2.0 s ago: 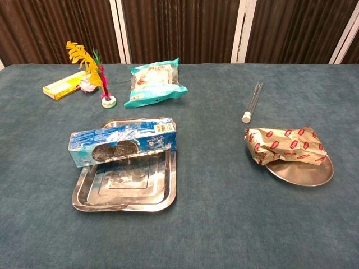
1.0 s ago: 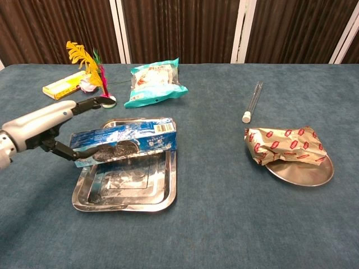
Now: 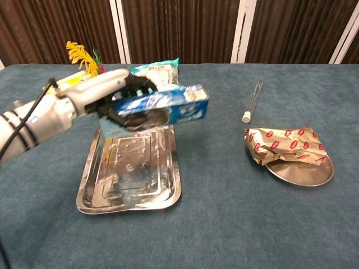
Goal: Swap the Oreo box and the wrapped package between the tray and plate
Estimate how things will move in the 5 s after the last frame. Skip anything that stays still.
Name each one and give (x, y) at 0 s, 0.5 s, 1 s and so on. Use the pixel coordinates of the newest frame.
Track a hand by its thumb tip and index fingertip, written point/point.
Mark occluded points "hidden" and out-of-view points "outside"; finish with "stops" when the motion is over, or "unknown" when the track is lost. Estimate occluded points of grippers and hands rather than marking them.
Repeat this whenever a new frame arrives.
blue Oreo box: (153, 111) (197, 97) (207, 108) stops
gold and red wrapped package: (285, 146) (285, 146) (285, 146) (285, 146) (285, 146) (286, 145) (286, 150) (259, 178) (248, 189) stops
left robot hand: (146, 119)/(156, 91) (194, 103)/(201, 81) (201, 104)/(215, 69) (172, 101)/(191, 59) (81, 127)/(104, 68) (0, 132)/(13, 66) outside outside outside outside outside
right robot hand: outside outside outside outside (345, 156)/(311, 96) (288, 161)/(272, 129) (282, 159)/(270, 128) (276, 187)/(236, 132) (277, 129)/(245, 67) (242, 99)/(227, 53) (223, 120)/(212, 89)

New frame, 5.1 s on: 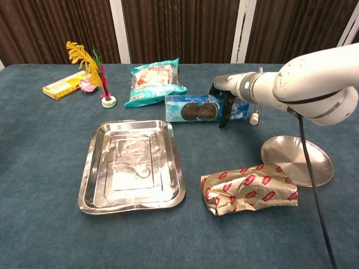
blue Oreo box: (206, 108) (205, 90) (282, 98) (311, 140) (304, 147) stops
gold and red wrapped package: (248, 189) (248, 189) (248, 189) (248, 189) (249, 190) (249, 190) (249, 190) (252, 190) (256, 188) (256, 183) (185, 139)
left robot hand: outside outside outside (0, 137)/(13, 71) (0, 138)/(12, 72) (35, 172)/(61, 104) (115, 214)/(152, 145) (197, 217)/(225, 158) (219, 204)/(238, 160) (220, 195)/(228, 169) (148, 152)/(158, 127)
right robot hand: (220, 126)/(210, 98) (216, 108)/(208, 78) (291, 123)/(277, 80) (324, 162)/(306, 123) (327, 165)/(295, 118) outside outside outside outside outside outside

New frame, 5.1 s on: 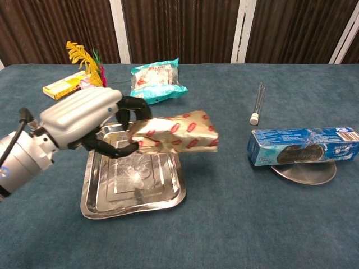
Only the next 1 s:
gold and red wrapped package: (175, 133) (131, 140) (124, 144)
left robot hand: (137, 146)/(148, 121) (96, 147)/(113, 111) outside

